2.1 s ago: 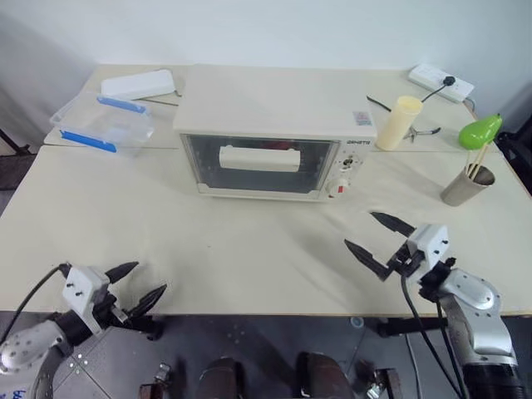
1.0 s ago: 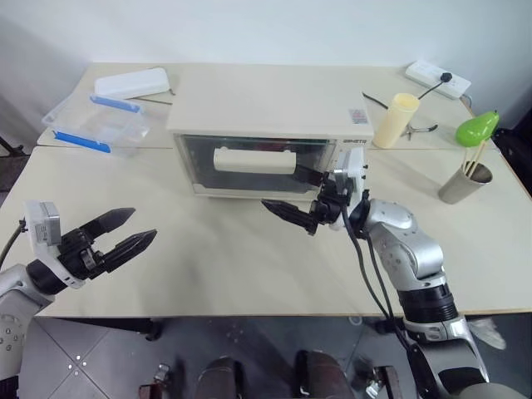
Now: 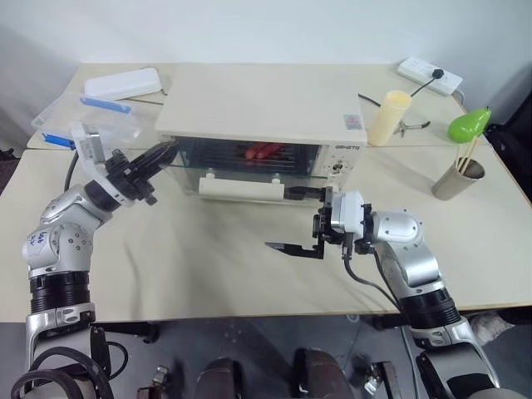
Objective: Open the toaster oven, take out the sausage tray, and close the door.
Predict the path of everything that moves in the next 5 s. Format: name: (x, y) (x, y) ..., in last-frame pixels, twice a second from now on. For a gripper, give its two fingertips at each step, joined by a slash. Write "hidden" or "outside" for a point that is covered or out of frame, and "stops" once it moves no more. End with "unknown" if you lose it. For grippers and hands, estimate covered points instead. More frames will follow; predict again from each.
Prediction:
white toaster oven: (261, 133) (283, 134) (279, 134) (263, 133) (259, 133) (255, 133) (253, 133) (259, 133) (258, 133) (258, 133) (262, 134)
glass oven door with white handle: (246, 184) (260, 223) (257, 234) (248, 234) (245, 235) (242, 235) (240, 236) (244, 234) stops
ribbed metal baking tray: (249, 154) (267, 155) (263, 155) (250, 155) (247, 155) (245, 155) (243, 157) (248, 158) (246, 158) (247, 159) (249, 171)
red sausage: (258, 147) (275, 148) (272, 148) (258, 149) (254, 149) (252, 150) (251, 152) (256, 153) (254, 153) (256, 154) (260, 166)
red sausage: (271, 147) (288, 149) (285, 148) (271, 149) (268, 149) (265, 150) (264, 152) (269, 152) (268, 152) (269, 153) (274, 165)
left gripper: (177, 140)/(180, 145) (213, 204)/(215, 207) (219, 224)/(221, 229) (190, 214)/(212, 240) (179, 191)/(203, 218) (175, 166)/(199, 194) (177, 156)/(201, 183) (179, 162)/(202, 188) (180, 179)/(202, 206) (180, 172)/(202, 199) (179, 168)/(200, 194)
right gripper: (268, 192)/(264, 243) (346, 249)/(337, 291) (305, 180)/(286, 223) (276, 150)/(258, 170) (265, 156)/(251, 171) (255, 165)/(249, 173) (250, 173)/(246, 180) (254, 182)/(244, 193) (251, 164)/(245, 175) (249, 172)/(246, 177) (253, 189)/(252, 194)

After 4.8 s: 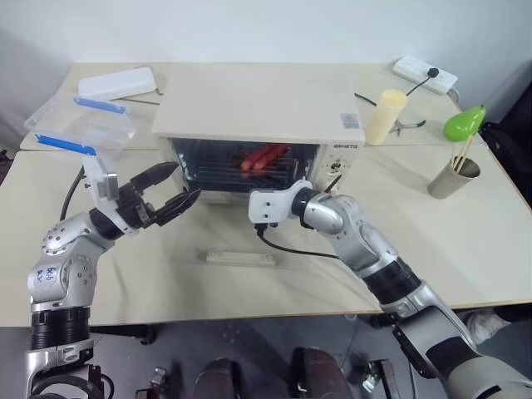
white toaster oven: (258, 133) (268, 135) (272, 137) (271, 139) (271, 138) (274, 138) (271, 138) (268, 138) (270, 138) (272, 138) (275, 138)
glass oven door with white handle: (243, 235) (253, 239) (260, 242) stops
ribbed metal baking tray: (246, 161) (253, 186) (258, 195) (258, 198) (265, 219) (265, 216) (258, 216) (245, 220) (187, 237) (130, 254) (99, 234)
red sausage: (256, 155) (266, 181) (272, 187) (272, 190) (278, 210) (278, 204) (272, 203) (262, 206) (207, 224) (152, 242) (111, 228)
red sausage: (270, 155) (279, 180) (285, 186) (285, 188) (292, 207) (292, 202) (286, 199) (277, 201) (222, 214) (166, 228) (121, 214)
left gripper: (179, 163)/(201, 190) (179, 175)/(199, 199) (182, 189)/(197, 205) (190, 198)/(201, 213) (197, 190)/(209, 203) (203, 214)/(198, 227) (216, 218)/(209, 223) (206, 230)/(203, 235) (153, 258)/(153, 263) (100, 285)/(104, 292) (80, 272)/(85, 278)
right gripper: (250, 176)/(248, 180) (257, 208)/(259, 214) (265, 215)/(268, 221) (266, 218)/(270, 225) (276, 239)/(281, 247) (277, 238)/(282, 246) (273, 237)/(279, 245) (281, 238)/(287, 248) (315, 238)/(318, 245) (349, 238)/(350, 242) (336, 250)/(336, 254)

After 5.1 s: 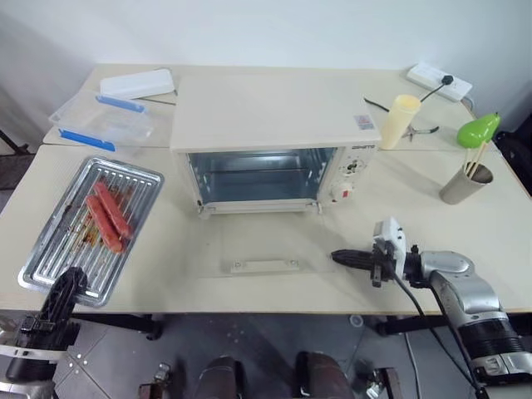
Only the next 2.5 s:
white toaster oven: (275, 138) (275, 138) (280, 138) (274, 138) (276, 138) (294, 139)
glass oven door with white handle: (263, 242) (264, 221) (266, 179) (260, 179) (263, 179) (280, 178)
ribbed metal baking tray: (94, 229) (94, 234) (120, 259) (187, 277) (255, 262) (283, 255)
red sausage: (104, 224) (106, 228) (135, 254) (202, 275) (270, 269) (299, 269)
red sausage: (112, 209) (113, 216) (145, 243) (217, 263) (291, 267) (317, 271)
left gripper: (77, 268)/(83, 273) (80, 268)/(86, 274) (98, 292)/(102, 298) (149, 294)/(149, 299) (213, 262)/(211, 265) (245, 250)/(243, 254)
right gripper: (331, 254)/(332, 257) (331, 229)/(331, 233) (331, 192)/(329, 199) (340, 227)/(337, 274) (362, 234)/(353, 278) (372, 237)/(361, 281)

